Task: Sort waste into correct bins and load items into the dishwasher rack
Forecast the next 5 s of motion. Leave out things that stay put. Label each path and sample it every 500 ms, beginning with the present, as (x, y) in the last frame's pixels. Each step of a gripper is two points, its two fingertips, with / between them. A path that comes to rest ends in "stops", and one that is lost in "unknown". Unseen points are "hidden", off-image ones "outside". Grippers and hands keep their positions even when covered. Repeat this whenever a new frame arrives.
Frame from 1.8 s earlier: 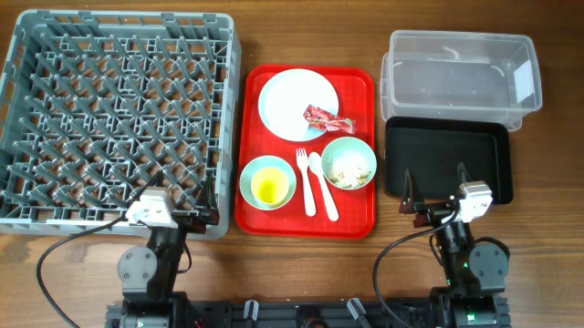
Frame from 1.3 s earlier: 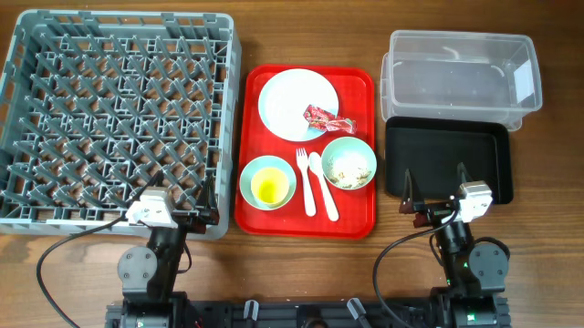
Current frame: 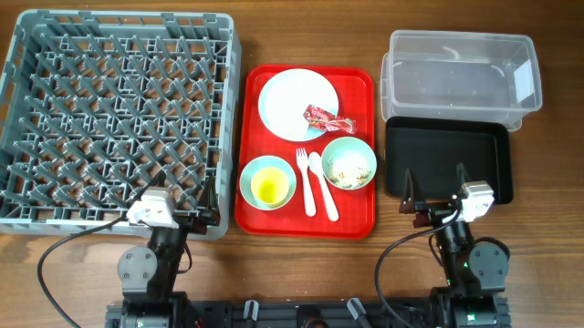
crumpled white napkin: (291, 121) (291, 121) (291, 121) (291, 121) hidden hidden hidden hidden hidden (396, 39) (427, 77)
red wrapper: (328, 120) (328, 120) (328, 120) (328, 120) hidden hidden hidden hidden hidden (304, 123) (298, 123)
robot's left gripper: (164, 172)/(210, 176) (158, 179)/(206, 180) (162, 180)/(209, 173) (162, 185)/(209, 178) stops
robot's right gripper: (409, 169)/(456, 164) (409, 161)/(457, 157) (398, 139)/(445, 134) (380, 112)/(425, 104) (304, 95)/(347, 76) (272, 126)/(309, 112) (275, 120)/(308, 113) (281, 126)/(306, 122) (306, 111)/(306, 111) (411, 52)/(417, 53) (391, 52)/(431, 53)

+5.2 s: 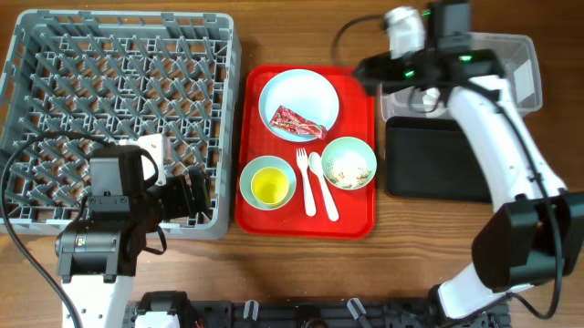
red wrapper: (297, 123) (297, 123) (297, 123) (301, 119) (303, 117) (301, 115) (298, 112) (295, 108) (405, 58) (458, 45) (438, 73)
light blue plate: (298, 105) (298, 105) (298, 105) (310, 103) (315, 103) stops
robot's right gripper: (347, 79)/(383, 64) (297, 132)/(319, 104) (302, 143)/(319, 125) (309, 142)/(317, 134) (308, 143)/(319, 134) (305, 136)/(316, 130) (306, 131)/(313, 128) (311, 128)/(311, 128) (429, 58)/(429, 58) (452, 67)/(462, 73) (406, 93)/(427, 96)

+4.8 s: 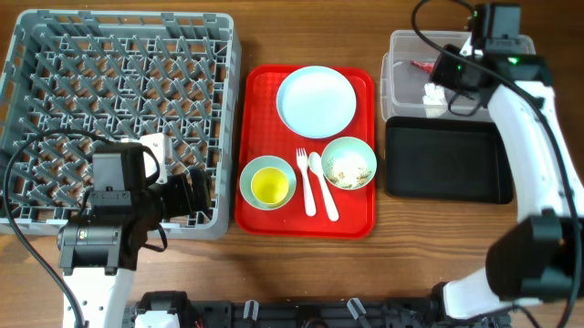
green bowl: (349, 163) (349, 163) (349, 163) (349, 163) (362, 156) (379, 149) (401, 150) (415, 145) (419, 137) (446, 134) (430, 103)
rice and food scraps: (349, 170) (349, 170) (349, 170) (349, 170) (362, 163) (380, 157) (406, 161) (423, 170) (426, 166) stops
robot's right gripper: (434, 70)/(452, 77) (345, 134)/(367, 130) (316, 159)/(325, 157) (319, 167)/(325, 166) (326, 167)/(327, 167) (363, 138)/(363, 138) (398, 136)/(399, 137) (419, 133)/(419, 133) (432, 123)/(432, 123) (463, 119)/(462, 120) (444, 118)/(444, 118)

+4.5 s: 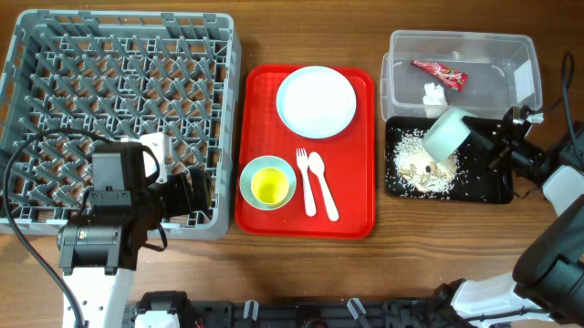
green bowl: (446, 134) (430, 103) (413, 72) (397, 41) (398, 38) (367, 75) (329, 102) (318, 107) (313, 108) stops
robot's right gripper: (463, 119)/(462, 120) (444, 118)/(444, 118) (400, 79)/(400, 79) (407, 32)/(407, 32) (407, 23)/(407, 23) (348, 68)/(348, 68) (302, 119)/(302, 118) (294, 133)/(307, 127) (294, 148)/(310, 141) (282, 187)/(296, 181) (288, 187)/(289, 187)

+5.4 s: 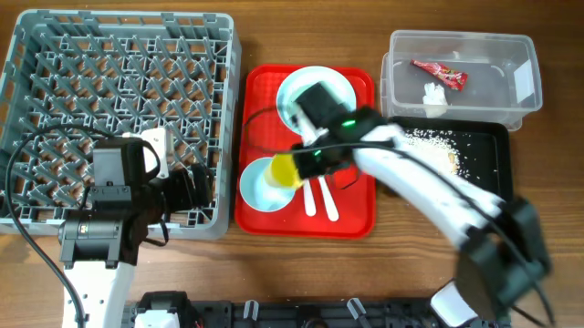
yellow cup: (285, 170) (281, 137) (276, 127) (273, 131) (275, 132) (277, 130) (263, 126) (193, 134) (141, 152) (135, 169) (141, 173)
robot's left gripper: (166, 180)/(212, 173) (217, 142)/(248, 138) (268, 129)/(281, 142) (279, 131)/(286, 150) (281, 133)/(285, 149) (281, 133)/(285, 146) (272, 129)/(280, 134) (202, 146)/(220, 142) (116, 179)/(133, 165) (131, 185)/(147, 170) (125, 197)/(159, 165)
robot's right gripper: (304, 165)/(304, 165) (310, 122)/(311, 122) (292, 126)/(293, 126) (290, 131)/(290, 131) (291, 135)/(291, 135) (289, 138)/(292, 138) (298, 130)/(309, 130) (340, 133)/(359, 137) (363, 135)/(385, 138) stops

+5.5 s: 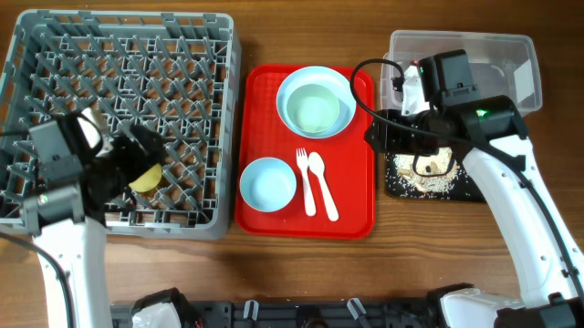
light blue bowl: (267, 184) (267, 184) (268, 183) (269, 182) (269, 180) hidden (170, 97) (167, 90) (159, 90) (145, 94) (141, 109)
robot's left gripper: (125, 168)/(161, 139) (215, 157)/(259, 154) (281, 186)/(321, 197) (292, 195)/(297, 197) (296, 185)/(296, 185) (249, 116)/(249, 116) (178, 87)/(178, 87) (171, 80)/(171, 80) (155, 88)/(155, 87) (144, 105)/(146, 99) (131, 130)/(132, 109)
robot's right gripper: (366, 136)/(391, 139) (387, 136)/(423, 144) (412, 132)/(452, 148) (412, 133)/(452, 149) stops

